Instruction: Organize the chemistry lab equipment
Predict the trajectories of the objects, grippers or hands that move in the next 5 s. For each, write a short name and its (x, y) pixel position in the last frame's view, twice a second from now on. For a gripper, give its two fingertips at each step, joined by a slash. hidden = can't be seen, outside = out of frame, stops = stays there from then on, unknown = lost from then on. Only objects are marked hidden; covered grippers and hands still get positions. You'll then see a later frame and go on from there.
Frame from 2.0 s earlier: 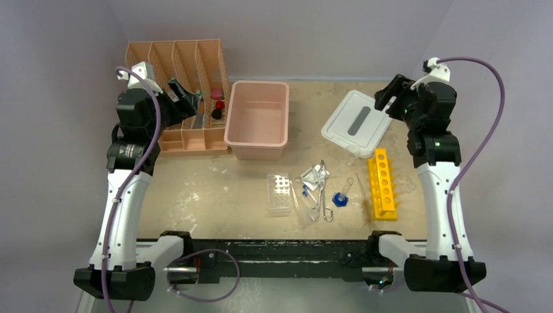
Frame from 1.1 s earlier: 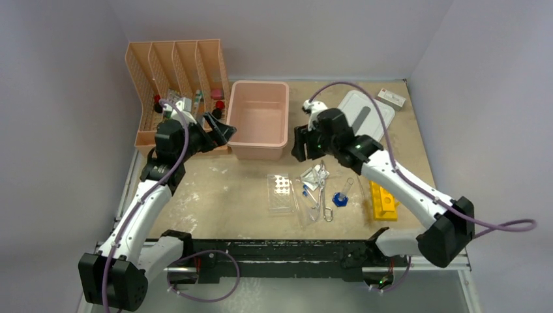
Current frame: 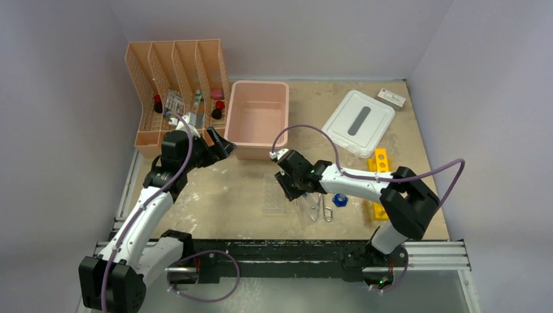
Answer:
clear plastic tube rack: (275, 194) (252, 195) (230, 184) (225, 181) (224, 180) (224, 176) (223, 174) (225, 173) (220, 166) (212, 164) (212, 163)
robot's left gripper: (217, 153)/(235, 145) (198, 164)/(218, 153) (190, 189)/(208, 171) (216, 200)/(230, 184) (216, 196)/(225, 187) (191, 187)/(200, 180) (192, 173)/(206, 163) (224, 183)/(239, 172) (204, 189)/(220, 178) (184, 187)/(197, 177) (183, 182)/(197, 173)
robot's right gripper: (286, 196)/(292, 192) (265, 201)/(273, 193) (243, 191)/(252, 181) (256, 178)/(262, 173) (256, 178)/(261, 174) (251, 176)/(257, 172) (252, 177)/(258, 173) (260, 177)/(267, 173) (266, 179)/(273, 174) (278, 179)/(284, 176) (297, 183)/(300, 182)

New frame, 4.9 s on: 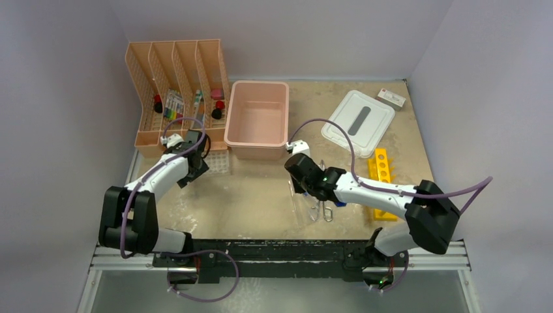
small blue-capped tube: (309, 200) (309, 200) (309, 200) (308, 198) (285, 168) (263, 154) (258, 150) (249, 149) (223, 147) hidden hidden
robot's left gripper: (183, 182)/(197, 173) (181, 179)/(194, 170) (182, 171)/(196, 160) (184, 161)/(198, 149) (216, 133)/(230, 121) (251, 141)/(258, 136) (254, 147)/(257, 146) (253, 150)/(254, 149) (224, 144)/(226, 144) (190, 151)/(192, 151) (189, 154)/(191, 153)
robot's right gripper: (295, 182)/(298, 181) (305, 194)/(308, 193) (305, 199)/(308, 198) (305, 195)/(307, 194) (278, 164)/(279, 163) (253, 152)/(254, 151) (253, 154)/(254, 152) (252, 153)/(254, 151) (251, 154)/(262, 144) (259, 149)/(272, 140) (266, 146)/(279, 138)

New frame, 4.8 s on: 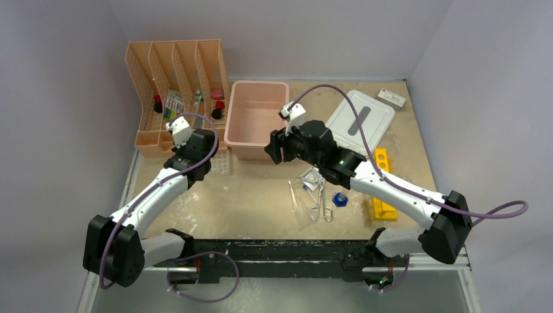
robot's left gripper: (188, 154)/(190, 153) (193, 149)/(195, 148) (192, 149)/(194, 148) (192, 146)/(193, 144) (194, 148)/(196, 147) (192, 149)/(195, 147) (182, 146)/(198, 135) (190, 129)/(209, 120) (204, 132)/(222, 125) stops
robot's right gripper: (265, 147)/(278, 139) (268, 145)/(281, 137) (268, 147)/(281, 139) (269, 145)/(282, 138) (270, 145)/(283, 137) (271, 144)/(283, 137) (271, 144)/(283, 137) (288, 153)/(297, 149) (301, 181)/(306, 179) (306, 196)/(314, 194) (308, 200)/(313, 198)

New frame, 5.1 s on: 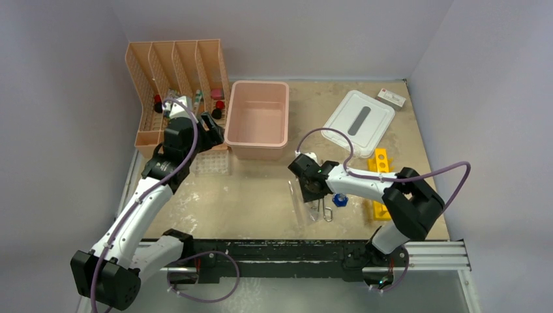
small blue-capped tube: hidden hidden (295, 139) (281, 137) (273, 137) (269, 137) (265, 136) (248, 134) hidden hidden hidden
robot's left gripper: (204, 135)/(222, 129) (221, 143)/(237, 135) (252, 130)/(262, 122) (258, 123)/(268, 120) (259, 134)/(266, 132) (262, 133)/(265, 132) (261, 134)/(262, 134) (239, 132)/(242, 131) (196, 146)/(199, 145) (191, 152)/(193, 152) (194, 149)/(197, 148)
robot's right gripper: (308, 199)/(312, 198) (308, 189)/(309, 189) (296, 148)/(297, 148) (273, 141)/(275, 140) (269, 143)/(270, 142) (267, 141)/(268, 140) (265, 144)/(266, 142) (258, 151)/(269, 137) (259, 147)/(271, 135) stops

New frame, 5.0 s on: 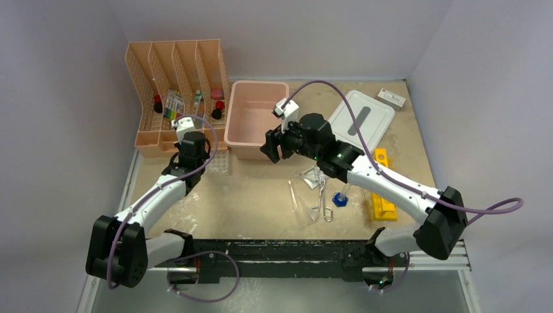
robot's left gripper: (194, 149)/(196, 148) (190, 150)/(193, 149) (192, 151)/(194, 150) (193, 155)/(195, 154) (190, 156)/(196, 153) (183, 150)/(194, 143) (185, 128)/(198, 121) (191, 125)/(209, 118) (197, 126)/(215, 120) stops
robot's right gripper: (261, 148)/(274, 136) (264, 148)/(277, 136) (264, 147)/(278, 136) (264, 148)/(278, 137) (265, 148)/(278, 137) (265, 148)/(278, 137) (283, 134)/(300, 130) (302, 163)/(317, 161) (283, 194)/(293, 190) (285, 191)/(294, 188) (286, 188)/(290, 186)

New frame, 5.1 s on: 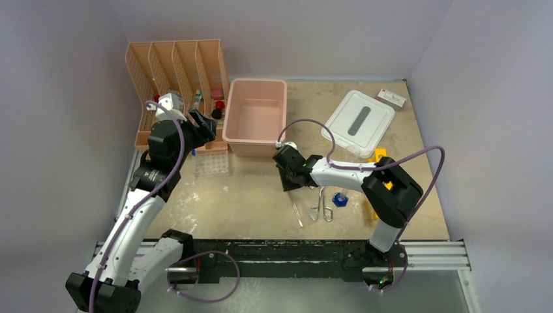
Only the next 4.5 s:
long glass test tube: (294, 205) (301, 203) (302, 179) (297, 154) (292, 143) (290, 140) (286, 141) (283, 143) (282, 144) (315, 131)
robot's left gripper: (198, 127)/(215, 121) (208, 126)/(224, 122) (234, 131)/(247, 128) (278, 145)/(288, 146) (292, 140)/(297, 140) (294, 139)/(296, 140) (288, 137)/(291, 140) (286, 141)/(289, 144) (286, 144)/(288, 147) (278, 131)/(289, 145)
robot's right gripper: (285, 187)/(288, 186) (289, 179)/(292, 178) (296, 148)/(299, 148) (298, 120)/(301, 121) (296, 115)/(299, 116) (291, 112)/(302, 116) (294, 115)/(303, 120) (293, 122)/(298, 125) (292, 127)/(295, 128) (322, 115)/(325, 116)

